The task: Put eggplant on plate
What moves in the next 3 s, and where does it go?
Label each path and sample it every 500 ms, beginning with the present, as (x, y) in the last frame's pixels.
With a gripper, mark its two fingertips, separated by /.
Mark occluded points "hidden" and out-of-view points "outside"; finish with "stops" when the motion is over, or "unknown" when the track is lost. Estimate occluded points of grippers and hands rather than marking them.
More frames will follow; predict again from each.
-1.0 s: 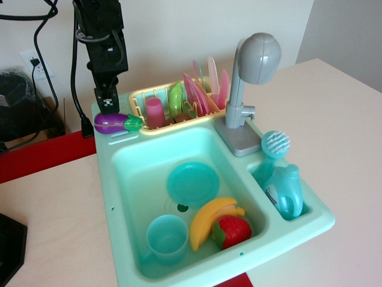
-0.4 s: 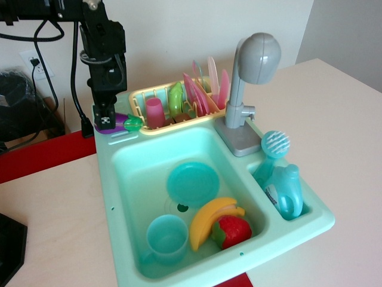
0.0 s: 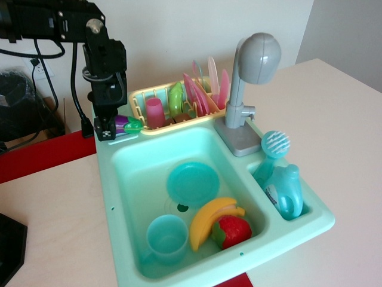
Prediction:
purple toy eggplant: (118, 124) (117, 125) (136, 115) (161, 141) (186, 167) (189, 176) (193, 185)
black robot gripper: (107, 139)/(104, 121) (107, 142)/(104, 125) (125, 133)/(120, 117) (150, 160)/(146, 143) (175, 188)/(172, 169) (175, 196)/(172, 174) (175, 203)/(173, 179)

